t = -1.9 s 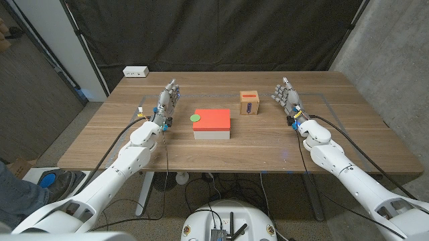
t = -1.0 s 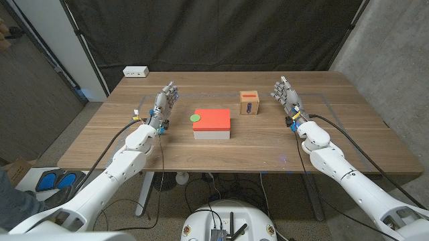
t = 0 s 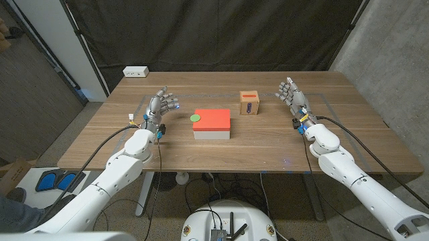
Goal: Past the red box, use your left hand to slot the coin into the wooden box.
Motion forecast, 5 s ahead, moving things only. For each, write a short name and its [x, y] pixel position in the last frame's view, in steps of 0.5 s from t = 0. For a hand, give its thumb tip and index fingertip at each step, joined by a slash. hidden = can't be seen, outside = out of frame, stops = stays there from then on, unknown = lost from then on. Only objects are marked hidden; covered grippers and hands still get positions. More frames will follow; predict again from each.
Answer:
left robot hand: [166, 87]/[172, 94] [170, 93]/[173, 100] [173, 99]/[173, 105] [176, 107]/[174, 111] [175, 115]/[175, 117] [175, 118]/[175, 120] [178, 118]/[180, 122] [182, 118]/[184, 123] [184, 116]/[188, 121] [188, 116]/[192, 121] [192, 118]/[194, 122]
right robot hand: [288, 78]/[282, 84] [289, 79]/[282, 85] [289, 81]/[283, 86] [290, 84]/[284, 88] [290, 87]/[285, 92] [290, 90]/[285, 94] [290, 91]/[286, 95] [290, 92]/[286, 96] [291, 93]/[287, 97] stops

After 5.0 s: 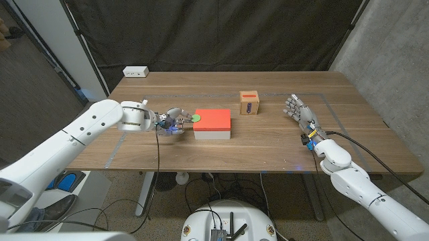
left robot hand: [192, 118]/[194, 122] [192, 118]/[194, 122] [184, 114]/[193, 121] [182, 115]/[192, 121] [182, 114]/[191, 120] [183, 113]/[192, 120] [184, 113]/[193, 120] [185, 113]/[194, 120] [185, 114]/[193, 120] [187, 116]/[193, 121] [190, 118]/[194, 121]

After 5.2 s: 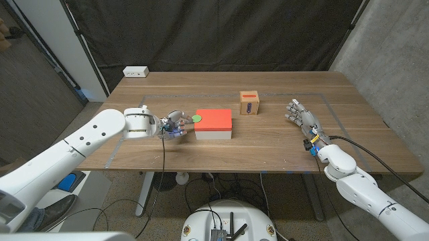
green coin: [196, 118] [196, 118] [197, 118] [197, 118] [197, 118] [197, 118] [198, 118] [198, 116] [196, 112] [194, 101] [200, 90]
left robot hand: [190, 118]/[194, 121] [192, 118]/[194, 121] [193, 118]/[195, 121] [193, 118]/[195, 120] [192, 118]/[194, 120] [193, 118]/[195, 120] [194, 117]/[196, 119] [194, 116]/[196, 118] [192, 111]/[193, 113] [191, 100]/[192, 102] [197, 90]/[196, 92]

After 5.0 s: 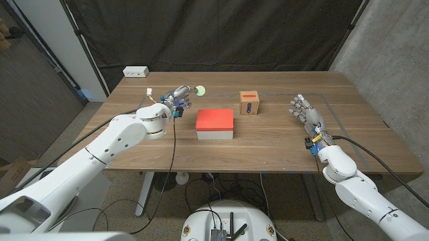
green coin: [200, 90] [210, 81] [218, 75] [227, 70] [235, 69] [242, 72] [247, 75] [249, 80] [250, 84] [251, 87] [251, 88]
left robot hand: [197, 90]/[196, 92] [207, 81]/[206, 82] [216, 75]/[216, 75] [224, 69]/[225, 67] [232, 69]/[233, 66] [240, 71]/[241, 69] [245, 74]/[246, 72] [247, 78]/[249, 75] [248, 81]/[251, 79] [249, 83]/[252, 81] [249, 86]/[252, 83]
right robot hand: [299, 94]/[295, 98] [301, 95]/[296, 98] [303, 96]/[298, 100] [305, 97]/[300, 101] [306, 98]/[302, 102] [307, 99]/[302, 103] [308, 100]/[303, 103] stops

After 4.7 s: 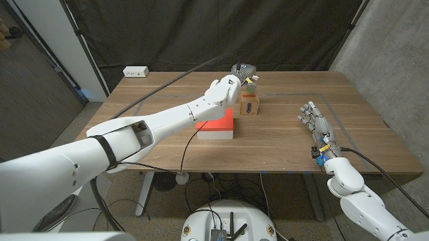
left robot hand: [249, 84]/[252, 82] [249, 86]/[251, 84] [249, 88]/[251, 85] [249, 89]/[251, 86] [249, 91]/[251, 87] [249, 92]/[250, 89] [249, 93]/[250, 90] [249, 95]/[250, 92] [250, 96]/[250, 92] [250, 94]/[250, 90] [251, 92]/[249, 87]

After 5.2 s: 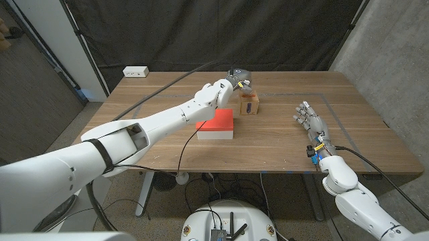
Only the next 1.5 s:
left robot hand: [251, 91]/[249, 86] [248, 82]/[247, 76] [238, 81]/[236, 72] [226, 87]/[219, 73]
right robot hand: [304, 102]/[300, 105] [303, 100]/[299, 104] [299, 99]/[295, 102] [292, 97]/[288, 100]

